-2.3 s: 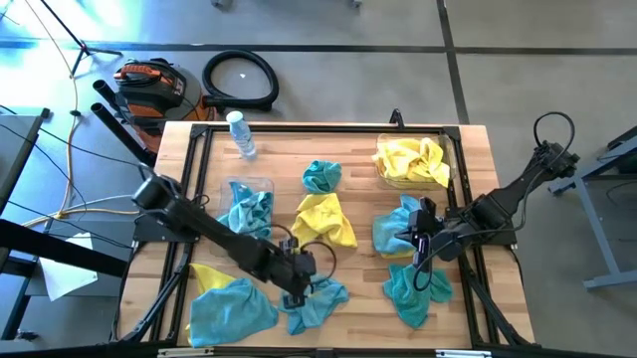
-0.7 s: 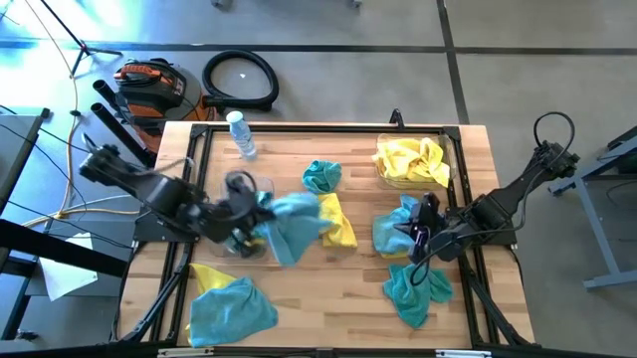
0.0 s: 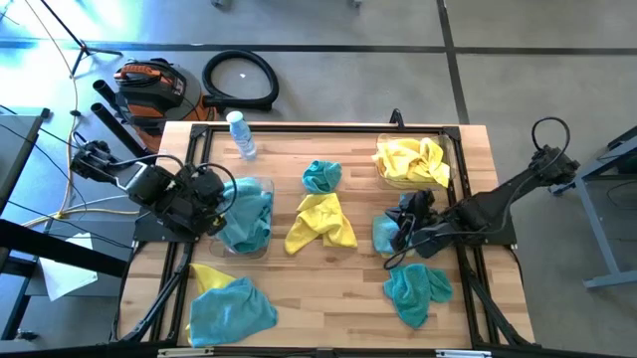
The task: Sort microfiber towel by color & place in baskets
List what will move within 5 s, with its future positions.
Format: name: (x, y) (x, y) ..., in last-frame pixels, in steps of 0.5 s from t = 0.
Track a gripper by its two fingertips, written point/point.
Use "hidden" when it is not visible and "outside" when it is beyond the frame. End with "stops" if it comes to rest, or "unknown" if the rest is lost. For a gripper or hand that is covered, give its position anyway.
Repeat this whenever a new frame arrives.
robot's left gripper: (223, 197)/(223, 197) (241, 214)/(241, 214) (248, 215)/(248, 215) (251, 212)/(252, 216) (252, 209)/(254, 217) (257, 197)/(258, 205) (248, 199)/(250, 207) (244, 206)/(246, 214) (243, 205)/(246, 213) (241, 201)/(242, 209) (237, 197)/(239, 205)
robot's right gripper: (386, 211)/(386, 211) (374, 211)/(374, 211) (370, 210)/(370, 210) (370, 210)/(370, 210) (369, 210)/(369, 210) (369, 210)/(369, 210) (369, 210)/(369, 210) (339, 209)/(339, 209) (335, 208)/(338, 205) (335, 224)/(343, 218) (337, 220)/(337, 220)

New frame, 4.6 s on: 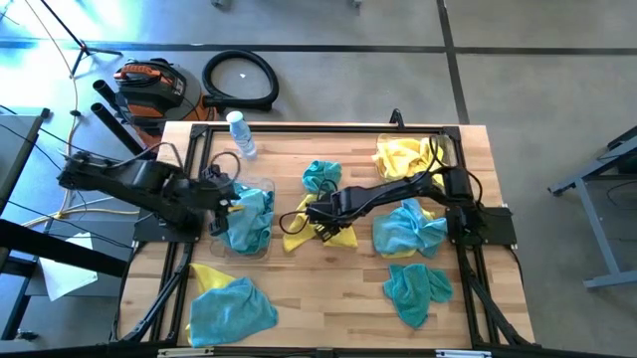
yellow microfiber towel: (320, 223) (320, 221) (328, 193) (365, 156) (411, 141) (410, 161) (411, 162) (410, 163) (409, 161) stops
robot's left gripper: (240, 199)/(242, 208) (237, 197)/(238, 205) (237, 198)/(238, 206) (243, 193)/(244, 201) (245, 187)/(248, 194) (246, 185)/(250, 191) (249, 189)/(254, 195) stops
robot's right gripper: (335, 225)/(343, 219) (335, 219)/(337, 218) (339, 192)/(339, 192) (376, 159)/(376, 159) (428, 140)/(428, 140) (421, 152)/(421, 151) (415, 159)/(415, 159) (409, 169)/(409, 169) (405, 167)/(405, 167) (405, 162)/(411, 161) (413, 154)/(420, 153)

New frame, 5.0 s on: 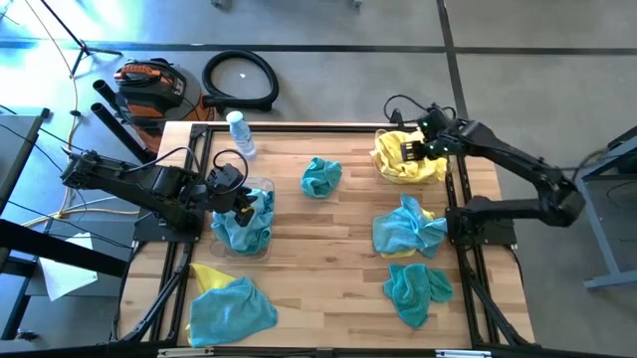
light blue microfiber towel: (230, 313) (230, 313) (230, 313) (230, 313) (230, 314) (230, 315) (235, 300) (251, 240) (242, 179) (247, 209) (249, 215)
robot's left gripper: (252, 192)/(257, 197) (257, 211)/(261, 218) (245, 245)/(248, 251) (233, 275)/(237, 281) (226, 285)/(233, 296) (228, 293)/(230, 297) (229, 290)/(229, 290) (239, 223)/(239, 223) (232, 149)/(232, 149) (243, 195)/(243, 195) (249, 191)/(249, 191)
robot's right gripper: (413, 154)/(420, 153) (393, 167)/(393, 166) (372, 200)/(372, 200) (360, 233)/(360, 233) (361, 238)/(361, 238) (361, 236)/(361, 236) (362, 234)/(362, 234) (365, 229)/(365, 229) (357, 226)/(357, 226) (352, 217)/(352, 217) (352, 216)/(352, 216)

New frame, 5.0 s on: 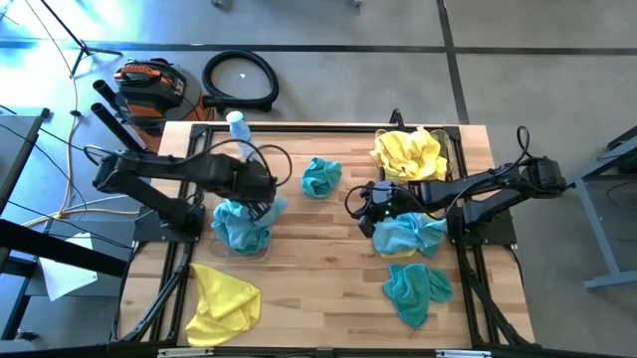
robot's left gripper: (249, 191)/(249, 191) (259, 209)/(259, 209) (263, 212)/(263, 212) (262, 209)/(264, 213) (260, 205)/(262, 209) (257, 195)/(259, 199) (258, 191)/(261, 196) (263, 206)/(264, 211) (256, 206)/(257, 212) stops
robot's right gripper: (352, 216)/(352, 216) (352, 216)/(352, 216) (352, 216)/(352, 216) (352, 217)/(352, 217) (352, 217)/(352, 217) (352, 217)/(352, 217) (352, 215)/(352, 215) (366, 207)/(366, 207) (415, 214)/(415, 214) (419, 226)/(426, 223) (411, 230)/(416, 229)

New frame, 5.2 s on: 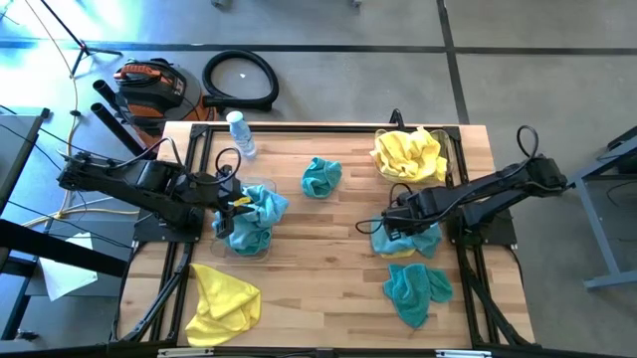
light blue microfiber towel: (406, 230) (379, 206) (351, 191) (321, 190) (292, 190) (268, 195) (244, 200) (247, 212) (248, 216) (248, 214) (249, 210)
robot's left gripper: (254, 203)/(254, 209) (261, 199)/(261, 205) (279, 186)/(279, 202) (302, 181)/(305, 202) (303, 193)/(303, 197) (265, 178)/(265, 179) (236, 193)/(236, 193) (250, 217)/(250, 217) (253, 226)/(253, 226) (255, 221)/(256, 225) (254, 214)/(255, 221)
robot's right gripper: (410, 228)/(411, 227) (395, 198)/(395, 198) (350, 179)/(350, 179) (295, 185)/(295, 185) (297, 185)/(297, 185) (313, 199)/(316, 193) (319, 192)/(325, 184) (323, 187)/(329, 180) (328, 187)/(335, 180) (332, 188)/(338, 181) (345, 188)/(352, 182)

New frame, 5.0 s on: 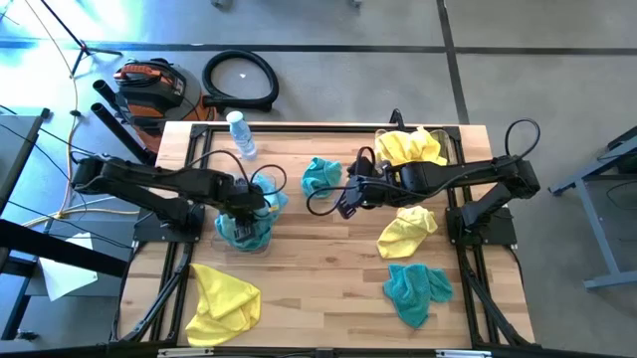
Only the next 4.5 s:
robot's left gripper: (254, 214)/(255, 221) (241, 212)/(243, 218) (239, 221)/(241, 227) (239, 214)/(243, 228) (237, 202)/(242, 216) (237, 217)/(239, 225) (241, 227)/(242, 231) (237, 229)/(239, 233) (237, 212)/(238, 216) (247, 205)/(249, 209)
robot's right gripper: (345, 188)/(352, 182) (357, 195)/(365, 190) (350, 205)/(358, 200) (349, 210)/(357, 204) (338, 218)/(345, 212) stops

